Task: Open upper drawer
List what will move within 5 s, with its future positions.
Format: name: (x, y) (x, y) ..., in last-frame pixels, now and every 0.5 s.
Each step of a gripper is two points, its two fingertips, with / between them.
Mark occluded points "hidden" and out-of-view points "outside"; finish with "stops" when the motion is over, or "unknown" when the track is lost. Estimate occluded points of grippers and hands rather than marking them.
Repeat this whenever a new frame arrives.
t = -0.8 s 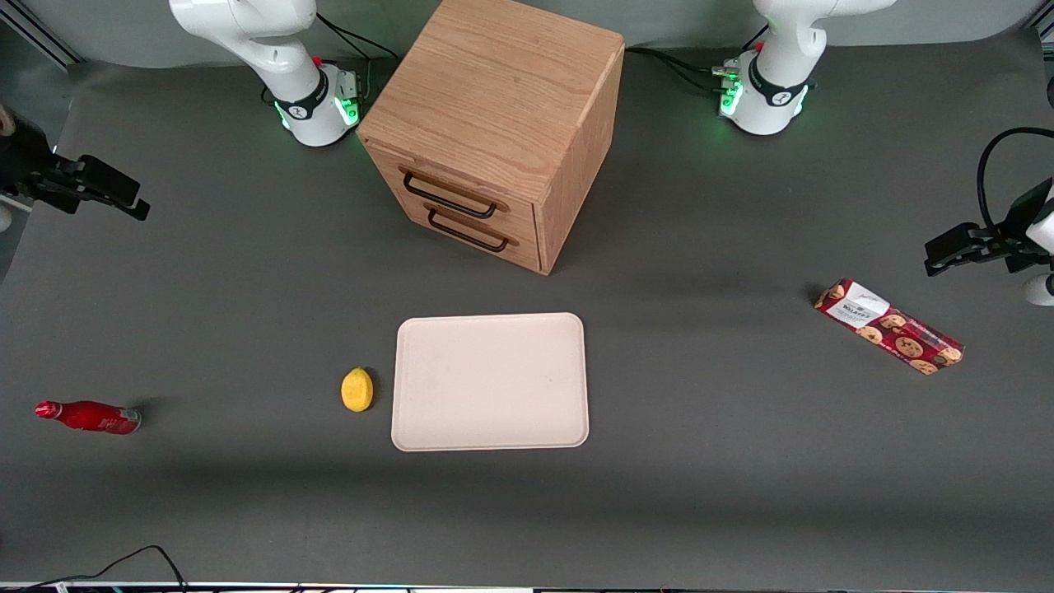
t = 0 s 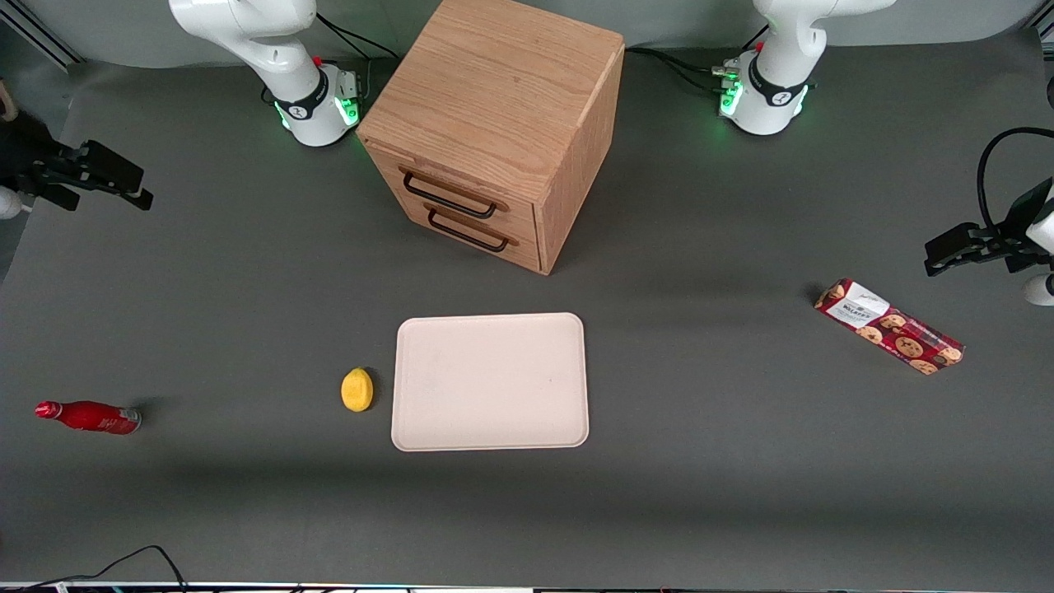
gripper: (82, 205)/(150, 204) (206, 171)/(275, 154) (299, 152)/(359, 122) (374, 180)/(403, 124) (383, 200)/(409, 146) (392, 224)/(420, 175) (412, 232)/(440, 186) (418, 235)/(445, 193) (420, 238)/(447, 197) (424, 241)/(451, 201) (418, 255)/(446, 215)

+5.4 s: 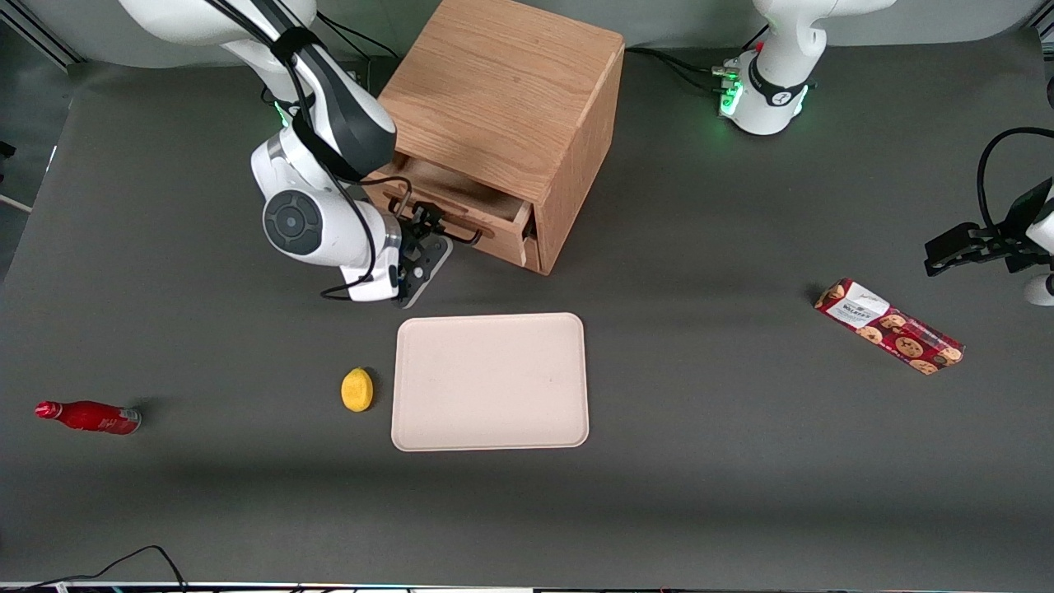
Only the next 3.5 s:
wooden upper drawer with black handle: (478, 145) (464, 168) (450, 195) (438, 218) (425, 241) (418, 254) stops
gripper: (411, 267)/(440, 228) (398, 291)/(428, 252) (378, 322)/(410, 284) (355, 351)/(388, 312) (322, 374)/(355, 333) (296, 364)/(330, 319) (188, 263)/(253, 235) (108, 164)/(173, 156)

